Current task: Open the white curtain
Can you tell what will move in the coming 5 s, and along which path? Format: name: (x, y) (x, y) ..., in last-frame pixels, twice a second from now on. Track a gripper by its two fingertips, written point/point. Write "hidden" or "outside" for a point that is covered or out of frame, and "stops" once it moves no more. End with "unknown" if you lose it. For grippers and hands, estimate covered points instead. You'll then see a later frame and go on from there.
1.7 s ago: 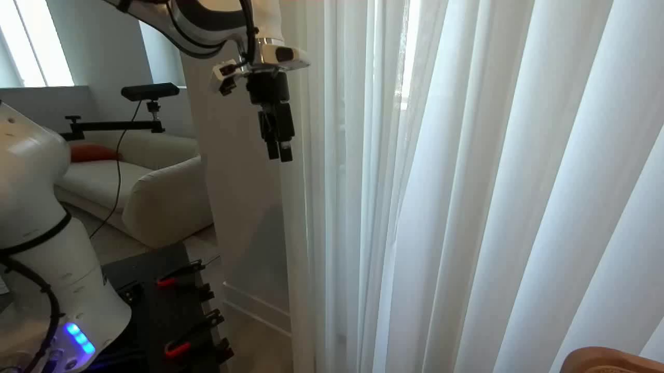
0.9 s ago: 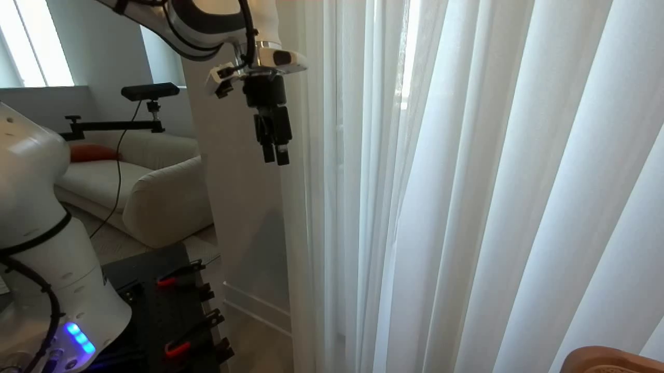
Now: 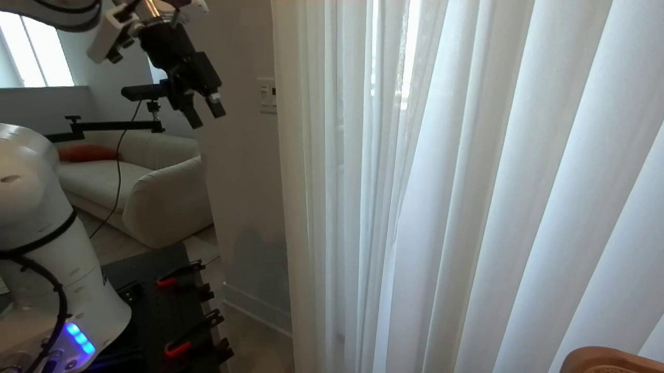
robot gripper: (197, 126)/(220, 115) (177, 113)/(195, 100) (201, 104)/(215, 95) (229, 96)/(238, 91) (236, 82)/(242, 78) (239, 68)/(242, 64) (253, 61)/(255, 57) (261, 57)/(264, 53) (269, 54)/(272, 50) (276, 51)/(281, 48) (282, 50)/(286, 47)

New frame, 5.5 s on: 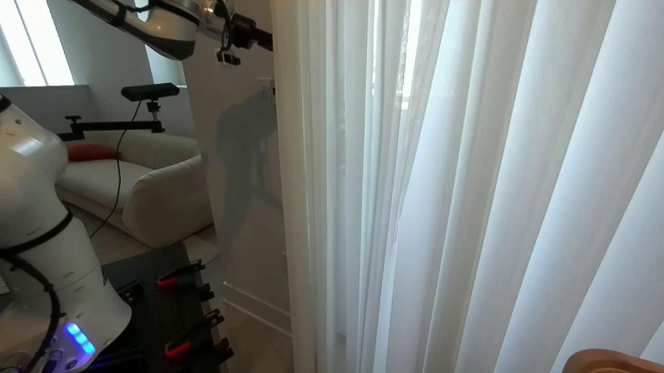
white curtain: (471, 184) (468, 184) (466, 184) (465, 183) (473, 183) (488, 183) (509, 185) (532, 187) (555, 189) (568, 190) (575, 192)
robot gripper: (287, 52)/(292, 48) (290, 51)/(295, 46) (293, 49)/(299, 45) (303, 44)/(314, 39) (324, 39)/(341, 33) (352, 35)/(376, 28) (394, 30)/(424, 20) (444, 23)/(481, 12) (492, 21)/(536, 6) (521, 22)/(572, 5) (535, 31)/(589, 12)

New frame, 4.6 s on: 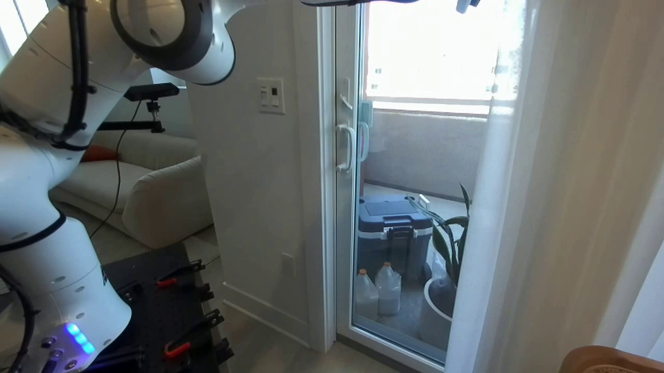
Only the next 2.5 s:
white curtain: (571, 191) (576, 192) (580, 194) (573, 193) (560, 192) (531, 191)
robot gripper: (527, 23)/(579, 5) (536, 33)/(592, 14) (541, 46)/(599, 26) (510, 78)/(571, 59) (483, 99)/(547, 80) (465, 91)/(532, 71)

